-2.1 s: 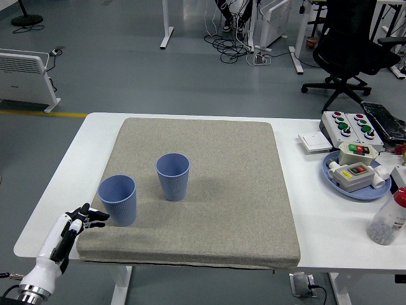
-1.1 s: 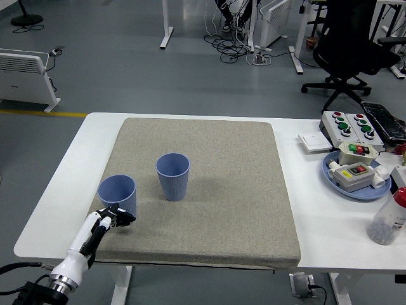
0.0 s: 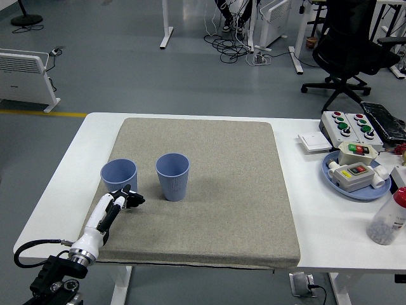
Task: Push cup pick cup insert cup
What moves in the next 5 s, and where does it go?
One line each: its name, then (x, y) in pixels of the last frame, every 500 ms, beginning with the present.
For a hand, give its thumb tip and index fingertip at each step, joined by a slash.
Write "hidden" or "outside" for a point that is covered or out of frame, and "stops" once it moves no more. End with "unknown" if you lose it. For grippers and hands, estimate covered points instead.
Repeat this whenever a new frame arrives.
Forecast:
blue ribbed cup: (120, 182) (119, 176) (118, 169) (118, 164) (118, 160) stops
white and black robot hand: (129, 186)/(144, 200) (129, 178)/(143, 192) (126, 170)/(139, 184) (128, 164)/(139, 176) (131, 158)/(142, 171) (133, 155)/(143, 167) (122, 144)/(136, 155) (140, 133)/(146, 127) (192, 160)/(187, 126) (192, 189)/(196, 147) (187, 183)/(190, 146)

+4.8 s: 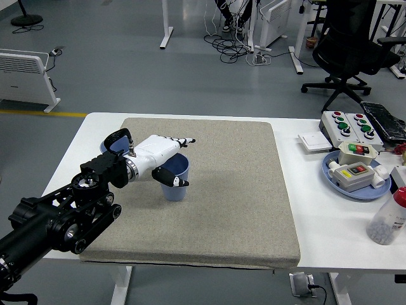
blue ribbed cup: (173, 176) (168, 176) (165, 178) (167, 178) (166, 180) (163, 184) (162, 185) (161, 185) (160, 184) (159, 184) (155, 185)
white and black robot hand: (188, 184)/(194, 140) (185, 181)/(184, 154) (184, 181)/(180, 161) (187, 180)/(183, 163) (189, 182)/(184, 166) (189, 185)/(187, 167) (186, 192)/(193, 156) (183, 191)/(190, 151) (175, 193)/(181, 153) (170, 192)/(174, 153) (171, 190)/(170, 160)

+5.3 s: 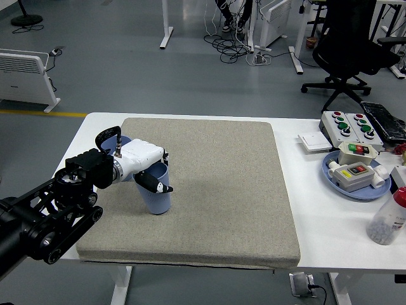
blue ribbed cup: (153, 186) (154, 188) (156, 187) (156, 167) (145, 135) (126, 119) (116, 124) (111, 123) (111, 127) (114, 143) (117, 152)
white and black robot hand: (172, 189)/(167, 165) (174, 192)/(168, 167) (177, 191)/(171, 166) (177, 173)/(172, 146) (167, 140)/(162, 113) (148, 122)/(140, 97) (138, 126)/(129, 102) (133, 125)/(123, 102) (132, 129)/(123, 106) (129, 131)/(126, 96) (122, 101)/(114, 66)

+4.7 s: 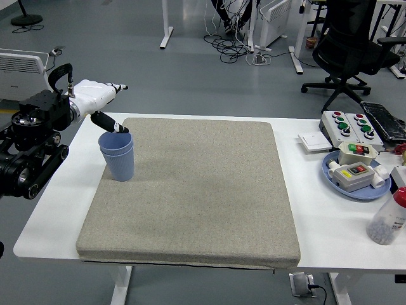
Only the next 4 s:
white and black robot hand: (128, 131)/(127, 88) (118, 81)/(105, 51) (70, 68)/(74, 59) (42, 131)/(61, 126) (41, 161)/(59, 155) (49, 162)/(67, 157) (54, 161)/(71, 156) (51, 170)/(67, 164) (48, 174)/(62, 169)

